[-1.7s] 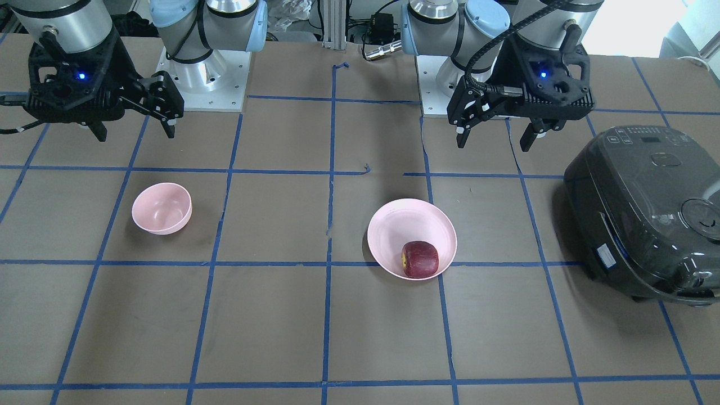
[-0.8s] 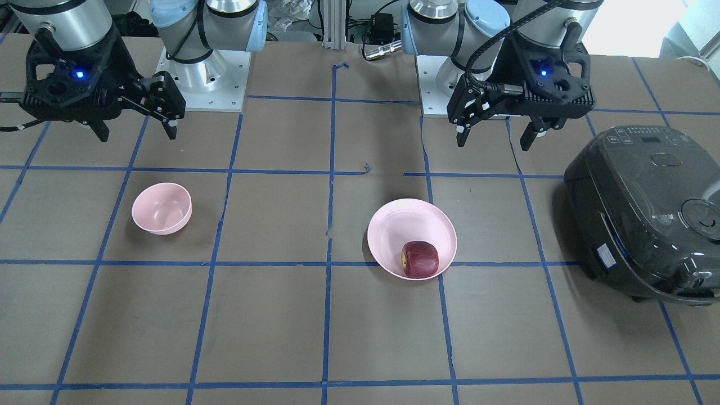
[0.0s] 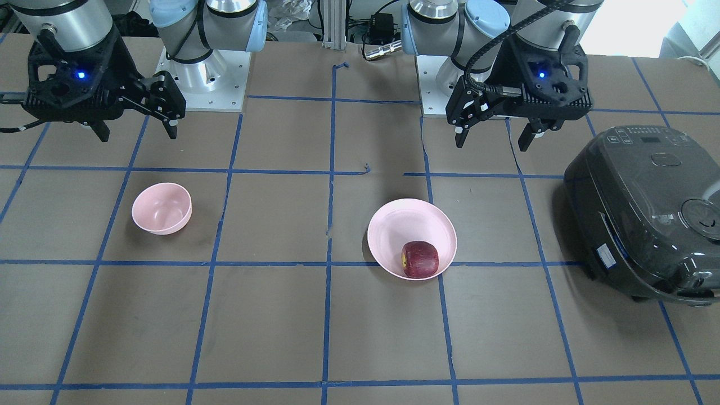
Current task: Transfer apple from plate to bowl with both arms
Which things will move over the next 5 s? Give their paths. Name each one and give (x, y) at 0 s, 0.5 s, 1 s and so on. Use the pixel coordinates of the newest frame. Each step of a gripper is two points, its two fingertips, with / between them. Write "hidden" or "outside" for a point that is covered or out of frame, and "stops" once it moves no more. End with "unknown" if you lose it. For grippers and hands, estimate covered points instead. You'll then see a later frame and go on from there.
small pink bowl: (162, 208) (162, 208) (162, 208) (162, 208) (162, 208) (162, 208) (162, 208) (161, 210) (160, 211) (160, 213) (194, 219)
robot's left gripper: (518, 147)/(461, 145) (519, 147)/(461, 145) (518, 149)/(460, 146) (518, 149)/(461, 146) (514, 159)/(457, 158) (490, 210)/(440, 212) (461, 234)/(417, 238) (449, 247)/(408, 251) (444, 255)/(405, 259) (442, 258)/(404, 263) (437, 260)/(407, 264)
robot's right gripper: (172, 135)/(110, 137) (170, 135)/(108, 137) (172, 135)/(110, 137) (173, 134)/(112, 136) (165, 149)/(105, 149) (131, 185)/(78, 184) (134, 198)/(87, 204) (148, 209)/(106, 218) (149, 215)/(118, 222) (136, 219)/(135, 220) (168, 226)/(166, 227)

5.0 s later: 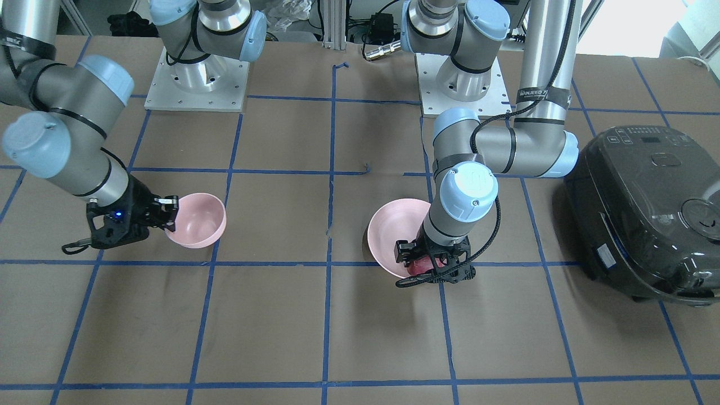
dark red apple: (420, 259) (419, 257) (417, 255) (416, 253) (363, 243) (307, 226) (270, 214) (262, 212) (264, 217) stops
small pink bowl: (196, 219) (218, 220) (240, 220) (263, 220) stops
robot's left gripper: (437, 260)/(407, 264) (445, 256)/(413, 259) (452, 253)/(420, 255) (438, 252)/(405, 254) (380, 244)/(345, 247) (315, 221)/(280, 221) (282, 216)/(247, 215) (277, 213)/(243, 212) (283, 221)/(251, 220) (284, 222)/(251, 221) (285, 218)/(245, 216)
robot's right gripper: (173, 226)/(171, 227) (234, 222)/(232, 222) (241, 221)/(238, 222) (245, 223)/(211, 229) (202, 224)/(150, 229) (138, 212)/(79, 210) (116, 204)/(55, 196) (113, 202)/(52, 194) (107, 207)/(46, 197) stops

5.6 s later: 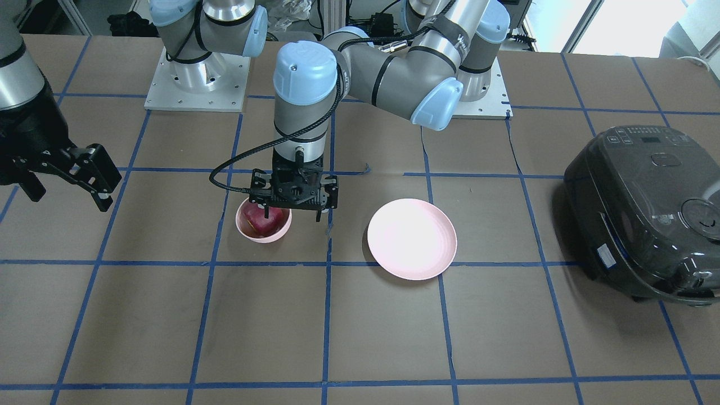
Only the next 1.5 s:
robot's left gripper: (315, 219)/(269, 217) (383, 219)/(334, 217) (476, 185)/(423, 186) (530, 158)/(474, 161)
robot's right gripper: (105, 206)/(43, 197) (115, 197)/(55, 188) (164, 166)/(105, 161) (197, 135)/(142, 132)

